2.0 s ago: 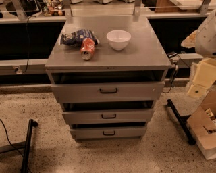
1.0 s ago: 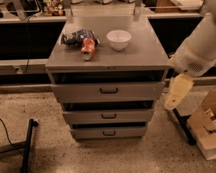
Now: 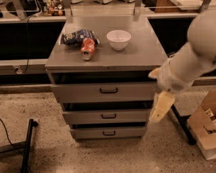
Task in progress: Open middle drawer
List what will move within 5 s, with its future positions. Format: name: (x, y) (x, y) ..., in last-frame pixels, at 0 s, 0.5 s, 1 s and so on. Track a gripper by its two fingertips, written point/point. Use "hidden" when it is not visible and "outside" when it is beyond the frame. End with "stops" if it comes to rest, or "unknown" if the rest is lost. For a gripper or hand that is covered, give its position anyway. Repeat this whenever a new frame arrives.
robot gripper: (149, 76)/(153, 121) (144, 80)/(146, 123) (139, 92)/(139, 132) (134, 103)/(136, 144) (130, 105)/(134, 144) (125, 115)/(129, 152) (122, 117)/(125, 154) (122, 118)/(123, 152) (125, 118)/(124, 151) (128, 115)/(128, 148) (125, 112)/(128, 143)

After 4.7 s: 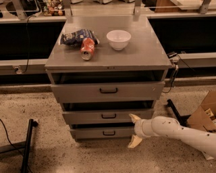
grey drawer with black handle: (108, 113) (108, 113) (108, 113) (108, 113) (108, 113) (108, 113) (108, 113) (108, 114) (109, 116) (109, 119) (109, 123)
robot gripper: (130, 115)/(129, 147) (123, 110)/(127, 141) (120, 106)/(127, 137) (121, 103)/(129, 132) (127, 101)/(132, 129) (129, 103)/(133, 128) (131, 106)/(134, 127) (132, 108)/(136, 129) (132, 111)/(137, 132) (133, 117)/(138, 137) (133, 126)/(140, 144)

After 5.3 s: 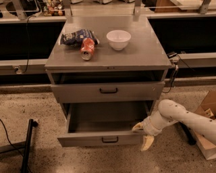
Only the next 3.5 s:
grey drawer with black handle: (109, 126) (109, 126) (109, 126) (109, 126) (109, 127) (110, 130) (110, 133) (110, 133)
robot gripper: (132, 130)/(142, 150) (132, 123)/(145, 153) (131, 121)/(145, 154) (129, 127)/(142, 156) (129, 131)/(137, 153) (129, 136)/(139, 156) (127, 139)/(144, 161) (124, 126)/(143, 156)

